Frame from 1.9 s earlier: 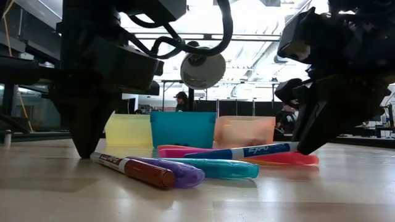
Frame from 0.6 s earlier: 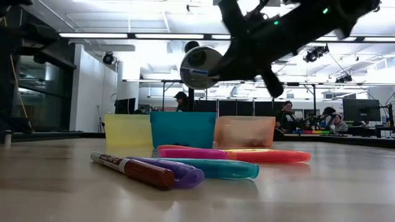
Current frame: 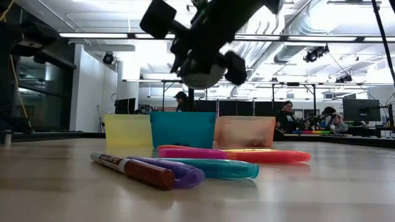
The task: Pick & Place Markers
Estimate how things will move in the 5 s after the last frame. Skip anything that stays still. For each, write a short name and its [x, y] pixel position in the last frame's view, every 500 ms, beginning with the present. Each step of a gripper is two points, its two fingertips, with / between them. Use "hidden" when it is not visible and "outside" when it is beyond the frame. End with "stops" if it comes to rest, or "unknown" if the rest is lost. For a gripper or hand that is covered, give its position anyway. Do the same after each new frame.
blue Expo marker: [184, 70] [184, 106] hidden hidden hidden hidden hidden hidden hidden hidden hidden
robot's left gripper: [4, 91]/[4, 91] [5, 88]/[5, 88] [5, 87]/[5, 87] [1, 87]/[1, 87] [5, 91]/[5, 91] [4, 96]/[4, 96] outside outside outside stops
robot's right gripper: [175, 72]/[176, 73] [183, 95]/[185, 96] [192, 115]/[197, 117] [186, 106]/[195, 108] [158, 70]/[168, 78] outside/[123, 13] [80, 6]/[97, 24] [79, 83]/[98, 92] [100, 132]/[119, 135] [93, 153]/[112, 153] [94, 188]/[114, 183]

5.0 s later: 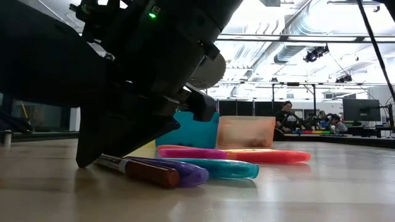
brown Expo marker: [135, 170] [142, 165] [143, 164] [136, 76] [184, 84] [186, 107] hidden hidden hidden hidden hidden
purple highlighter: [167, 170] [186, 160] [191, 160] stops
teal highlighter: [206, 168] [230, 161] [234, 160] stops
teal plastic bin: [186, 131] [186, 131] [186, 131] [186, 131] [186, 131] [186, 131] [189, 126] [194, 130] stops
robot's right gripper: [94, 188]/[114, 183] [108, 198]/[111, 196] [93, 167]/[97, 166] [97, 80]/[100, 81] [168, 87]/[170, 87] [181, 108]/[183, 108] [192, 131]/[192, 131] [185, 97]/[188, 97] [176, 80]/[185, 80] [173, 89]/[188, 90] [172, 116]/[188, 114]

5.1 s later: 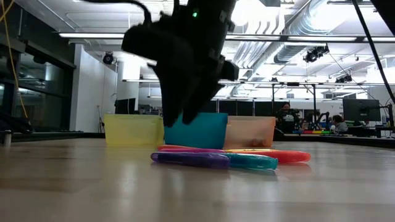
orange highlighter: [183, 150] [183, 150] [183, 150] [183, 149] [165, 122] [136, 77] [106, 32] [93, 17] [84, 8] [75, 0] [76, 0]
robot's left gripper: outside outside outside outside [1, 75]/[1, 75] [15, 60]/[15, 60] [38, 5]/outside outside outside outside outside
robot's right gripper: [172, 124]/[188, 122] [173, 139]/[189, 136] [176, 153]/[191, 150] [179, 154]/[188, 152] [182, 154]/[184, 154] [155, 119]/[158, 119] [103, 34]/[106, 35] outside outside outside outside

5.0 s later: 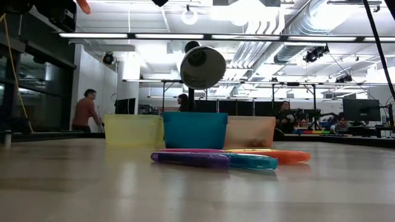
orange highlighter: [76, 0] [72, 0] [81, 7] [95, 20] [122, 58] [132, 93] [132, 104] [133, 119] [132, 126] [132, 139] [132, 142]
robot's left gripper: outside outside outside outside [133, 44]/[133, 42] [139, 83]/[140, 82] [142, 95]/[143, 95] [144, 111]/[144, 112] [142, 112]/[142, 113] [137, 105]/[136, 106] [133, 74]/[130, 72]
robot's right gripper: outside outside outside [139, 31]/[156, 33] [176, 42]/[190, 42] [181, 32]/[196, 33] [180, 31]/[195, 33] [183, 33]/[198, 34] [184, 34]/[199, 35] [195, 45]/[209, 44] [244, 67]/[248, 61]

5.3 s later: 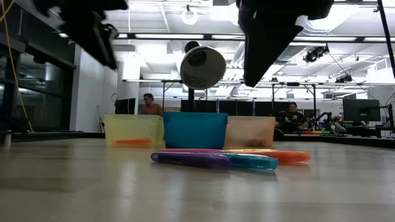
red-orange highlighter: [266, 156] [266, 156] [265, 156] [264, 156] [262, 155] [272, 157] [274, 157] [273, 156] stops
yellow highlighter: [248, 153] [248, 153] [248, 153] [248, 153] [248, 152] [255, 153] [256, 153] [254, 152] stops
robot's left gripper: [118, 62]/[110, 58] [63, 58]/[43, 53] [51, 36]/[27, 25] [51, 47]/[26, 39] [50, 48]/[25, 40] stops
robot's right gripper: [249, 84]/[247, 77] [238, 96]/[234, 95] [259, 147]/[254, 141] [258, 154]/[254, 149] [251, 155]/[248, 151] [261, 162]/[256, 157] [261, 161]/[256, 157] [242, 113]/[241, 113] [247, 125]/[244, 122] [249, 130]/[245, 126] [250, 131]/[246, 128]

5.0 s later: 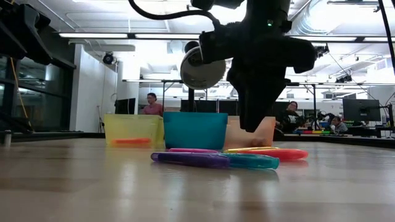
yellow highlighter: [252, 151] [252, 151] [252, 151] [252, 151] [238, 147] [225, 144] [198, 114] [164, 66] [130, 19] [115, 0] [114, 0]
robot's left gripper: [49, 49]/[23, 41] [49, 49]/[23, 41] [48, 49]/[22, 41] [45, 50]/[18, 41] [45, 50]/[18, 41] [46, 50]/[19, 41] [53, 44]/[29, 35] outside outside outside outside
robot's right gripper: [250, 131]/[246, 128] [258, 142]/[251, 138] [261, 155]/[254, 151] [264, 168]/[259, 165] [254, 170]/[253, 169] [237, 163]/[236, 162] [195, 121]/[196, 120] [133, 40]/[135, 41] outside outside outside

